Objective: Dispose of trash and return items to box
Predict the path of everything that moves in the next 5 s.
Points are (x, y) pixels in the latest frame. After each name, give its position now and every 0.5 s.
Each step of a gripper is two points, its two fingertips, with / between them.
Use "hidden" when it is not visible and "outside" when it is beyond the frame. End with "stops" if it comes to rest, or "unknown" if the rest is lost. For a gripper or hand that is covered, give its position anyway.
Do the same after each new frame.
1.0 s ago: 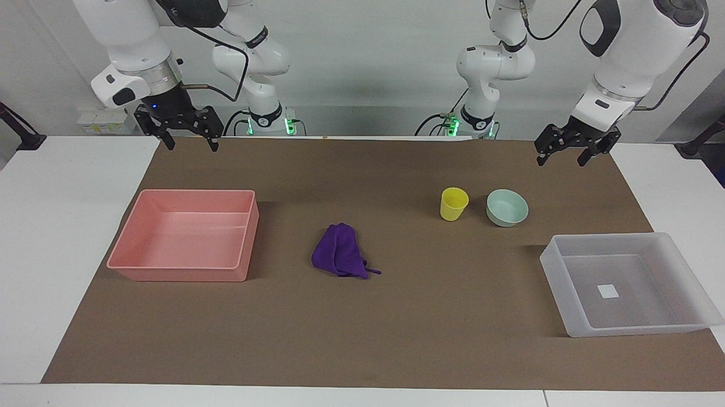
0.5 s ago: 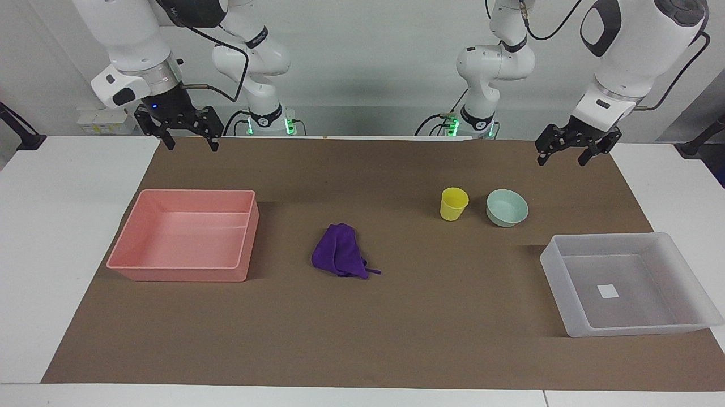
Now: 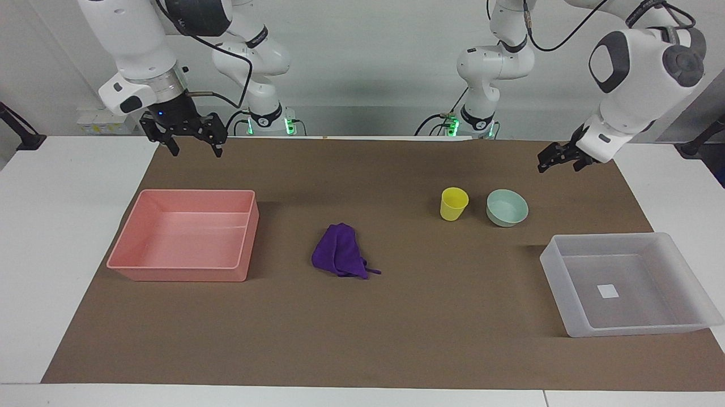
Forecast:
purple cloth: (341, 252) (341, 252) (341, 252) (341, 253) (341, 257) (338, 259) (325, 244) (265, 225) (179, 217) (179, 237) (193, 244)
mint green bowl: (507, 208) (507, 208) (507, 208) (507, 208) (533, 203) (592, 210) (630, 260) (622, 279) (609, 281) stops
robot's left gripper: (543, 170)/(576, 168) (515, 200)/(542, 198) (514, 206)/(538, 207) (514, 212)/(524, 212) (532, 207)/(533, 207) (611, 199)/(611, 199) (648, 265)/(649, 264) (629, 277)/(630, 277) (619, 282)/(634, 278) (600, 237)/(631, 233) (494, 196)/(526, 197)
robot's right gripper: (178, 152)/(218, 153) (214, 172)/(253, 170) (280, 228)/(316, 223) (316, 249)/(348, 242) (323, 258)/(352, 250) (329, 255)/(338, 253) (323, 235)/(326, 235) (263, 199)/(266, 200) (173, 206)/(176, 207) (176, 233)/(178, 233) (185, 237)/(199, 240)

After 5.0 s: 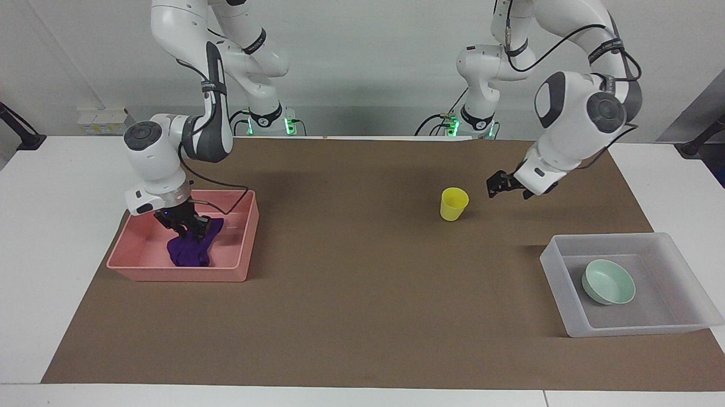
yellow cup: (454, 203) (454, 203) (454, 203) (487, 199) (583, 208) (611, 252) (615, 270) stops
robot's left gripper: (490, 196)/(522, 197) (455, 199)/(483, 201) (457, 203)/(466, 204) (486, 201)/(488, 201) (597, 201)/(599, 201) (634, 259)/(635, 258) (622, 265)/(623, 264) (620, 269)/(636, 260) (619, 224)/(657, 219) (565, 190)/(608, 189) (549, 163)/(589, 163)
robot's right gripper: (185, 237)/(200, 240) (190, 228)/(226, 233) (181, 196)/(219, 202) (168, 156)/(206, 163) (158, 150)/(197, 155) (153, 150)/(193, 154) (156, 139)/(196, 142) stops

